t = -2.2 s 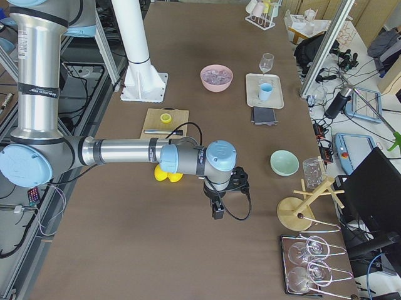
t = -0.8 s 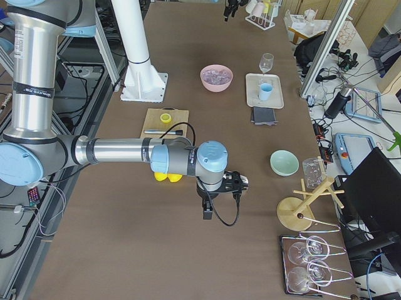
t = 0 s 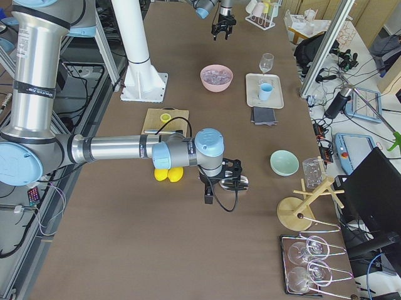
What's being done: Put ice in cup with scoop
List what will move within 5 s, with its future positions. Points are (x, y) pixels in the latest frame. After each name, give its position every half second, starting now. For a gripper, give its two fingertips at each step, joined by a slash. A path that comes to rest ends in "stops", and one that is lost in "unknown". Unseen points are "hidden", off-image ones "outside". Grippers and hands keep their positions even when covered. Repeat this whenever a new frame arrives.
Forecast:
metal scoop: (229, 181) (229, 181) (229, 181) (229, 181) (229, 181) (229, 181) (229, 181) (229, 179) (227, 174) (225, 169) (226, 159)
left gripper: (209, 203)/(209, 188) (204, 193)/(205, 180) (202, 186)/(203, 174) (203, 184)/(204, 172) (203, 185)/(205, 173) (204, 186)/(205, 175) (203, 183)/(204, 177) (202, 180)/(203, 177) (202, 176)/(202, 173) (201, 172)/(201, 169) (206, 166)/(204, 164)
right gripper: (215, 41)/(226, 39) (213, 46)/(226, 46) (212, 52)/(225, 52) (210, 58)/(224, 58) (207, 64)/(221, 63) (205, 69)/(218, 67) (207, 68)/(215, 67) stops

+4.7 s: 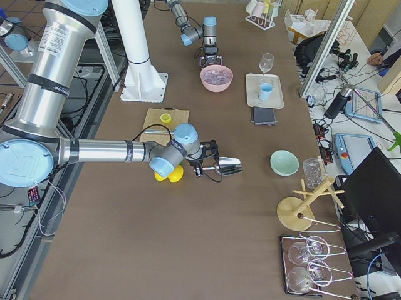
metal scoop: (224, 166) (228, 152) (229, 129) (229, 104) (227, 88) (223, 81) (219, 74) stops
left gripper: (200, 171)/(200, 167) (210, 163)/(207, 161) (216, 138)/(214, 137) (223, 112)/(220, 111) (225, 93)/(222, 92) (222, 80)/(219, 80) (220, 68)/(217, 68) (219, 69)/(216, 69) (218, 70)/(215, 70) stops

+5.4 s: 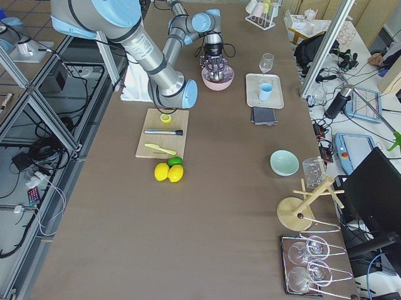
metal scoop: (216, 76) (216, 76) (217, 76) (217, 77) (217, 77) (218, 77) (218, 77) (220, 77) (224, 76) (227, 75) (237, 76)
left gripper: (217, 74)/(214, 74) (216, 78)/(213, 78) (216, 81)/(213, 81) (215, 84)/(212, 84) (214, 86)/(211, 86) (213, 86)/(210, 86) (213, 87)/(210, 86) (214, 87)/(211, 86) (216, 87)/(214, 86) (219, 88)/(216, 86) (228, 88)/(225, 86)

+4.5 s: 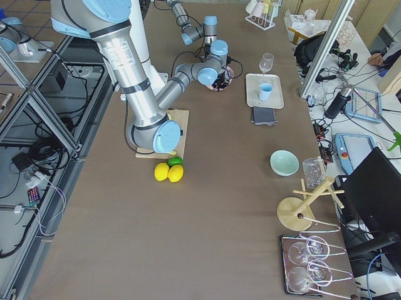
metal scoop: (226, 75) (236, 76) (246, 78) (255, 82) (258, 84) (258, 85) (258, 86) (257, 85) (257, 85) (256, 85) (254, 99)
left gripper: (218, 88)/(216, 86) (227, 88)/(224, 86) (236, 88)/(233, 86) (244, 91)/(242, 88) (246, 90)/(245, 88) (247, 89)/(245, 86) (248, 88)/(247, 85) (249, 87)/(247, 84) (249, 86)/(247, 83) (249, 84)/(247, 82) (243, 98)/(242, 95)
right gripper: (209, 68)/(212, 67) (206, 67)/(216, 66) (205, 65)/(219, 64) (207, 60)/(221, 60) (210, 53)/(224, 53) (214, 45)/(228, 45) (217, 42)/(228, 41) outside outside outside outside

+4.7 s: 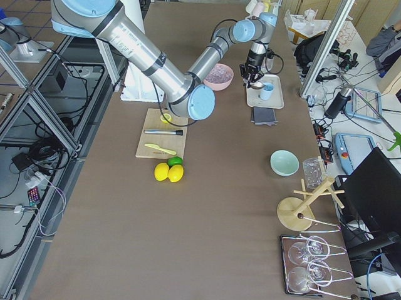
metal scoop: (256, 84) (251, 111) (247, 138) (242, 164) (237, 177) (232, 188) (230, 189) (227, 190) stops
left gripper: (249, 84)/(247, 81) (238, 109)/(237, 106) (227, 135)/(227, 132) (217, 160)/(217, 157) (210, 172)/(211, 169) (205, 183)/(206, 180) (205, 185)/(206, 182) (203, 190)/(205, 180) (208, 184)/(210, 172) (214, 173)/(216, 161) (210, 189)/(212, 176)

